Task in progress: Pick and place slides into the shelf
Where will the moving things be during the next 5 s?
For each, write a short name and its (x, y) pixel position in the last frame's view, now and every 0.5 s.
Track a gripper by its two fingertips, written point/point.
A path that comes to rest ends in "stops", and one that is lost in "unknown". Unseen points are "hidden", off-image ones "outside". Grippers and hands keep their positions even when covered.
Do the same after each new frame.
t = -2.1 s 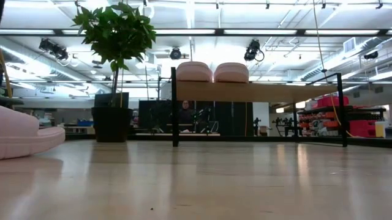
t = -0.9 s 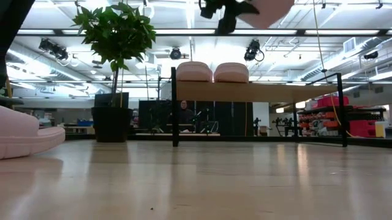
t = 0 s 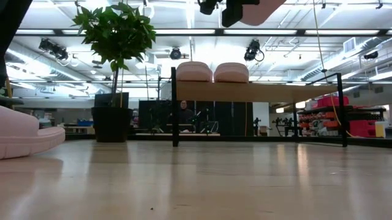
pink slide sandal: (264, 1) (260, 1) (259, 1) (263, 5) (278, 17) (285, 41) (290, 51) (295, 62) (298, 67) (299, 68) (300, 73)
robot's right gripper: outside outside outside outside outside (299, 24)/(298, 23) (303, 48)/(302, 47) (306, 53)/(305, 52) (307, 56)/(306, 55) stops

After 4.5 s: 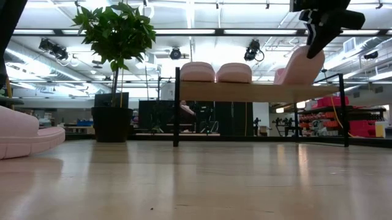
pink slide sandal: (299, 68) (300, 73) (301, 77) (302, 74) (305, 74) (305, 77) stops
robot's left gripper: outside outside outside outside outside outside outside outside (186, 38)/(188, 17) (104, 83)/(95, 72) (69, 112)/(58, 103)
robot's right gripper: (309, 58)/(307, 57) (307, 60)/(306, 59) (315, 80)/(312, 78) (318, 72)/(316, 70) (321, 71)/(317, 69) (322, 72)/(316, 69) (314, 35)/(311, 35) (312, 4)/(311, 8) (320, 29)/(317, 30) (316, 38)/(313, 41) (314, 36)/(312, 40)

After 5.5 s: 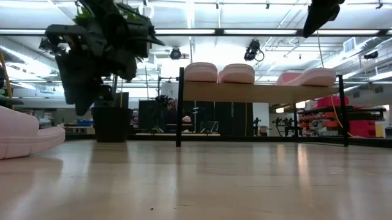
pink slide sandal: (15, 133) (15, 133) (15, 133) (13, 133) (10, 133) (7, 133) hidden hidden (150, 0) (196, 0) (203, 0)
robot's left gripper: (79, 115)/(71, 105) (69, 125)/(59, 115) (78, 125)/(67, 113) (74, 139)/(55, 123) (60, 152)/(37, 137) (43, 145)/(40, 143) (42, 73)/(39, 68) outside outside outside outside
robot's right gripper: (305, 32)/(305, 38) (296, 31)/(296, 38) (289, 32)/(289, 39) (290, 27)/(291, 36) (289, 26)/(290, 35) (287, 28)/(288, 36) (295, 25)/(296, 33) (320, 3)/(318, 16) outside/(324, 6) outside outside

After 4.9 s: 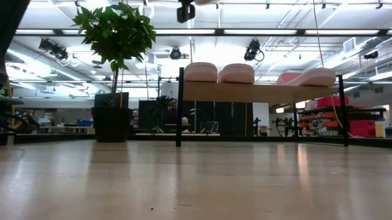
pink slide sandal: (203, 0) hidden hidden hidden hidden hidden hidden (229, 1) (247, 4) (253, 12) (256, 25)
robot's right gripper: outside outside outside outside outside outside outside outside outside outside (261, 2)/(259, 0)

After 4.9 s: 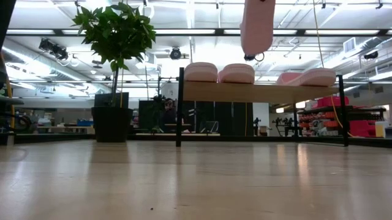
pink slide sandal: (257, 21) (251, 42) (258, 58) (262, 62) (261, 62) (259, 61) (260, 61) (262, 62) (263, 64) (264, 68) (264, 63)
pink slide sandal: (201, 73) (201, 73) (201, 73) (201, 73) (199, 73) (196, 72) (194, 72) (193, 71) (191, 70) stops
pink slide sandal: (236, 74) (236, 74) (236, 74) (236, 74) (234, 74) (231, 73) (229, 72) (228, 72) stops
robot's right gripper: (263, 0)/outside (258, 25)/(255, 23) (261, 48)/(258, 45) (266, 52)/(263, 50) (263, 52)/(260, 50) (261, 50)/(258, 47) (264, 52)/(260, 50) (270, 54)/(266, 53) (264, 52)/(262, 52) (274, 79)/(270, 78) (266, 50)/(264, 50)

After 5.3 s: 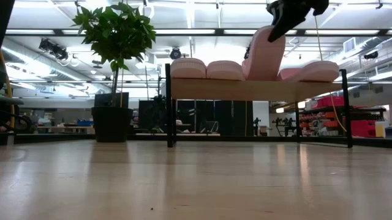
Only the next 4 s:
pink slide sandal: (263, 56) (262, 57) (260, 57) (259, 58) (259, 58) (258, 58) (259, 60) (263, 65) (264, 65)
robot's right gripper: (269, 40)/(267, 40) (261, 43)/(260, 43) (259, 45)/(258, 46) (259, 46)/(258, 46) (259, 46)/(258, 46) (258, 46)/(257, 46) (258, 45)/(257, 46) (266, 61)/(265, 61) (265, 59)/(264, 60)

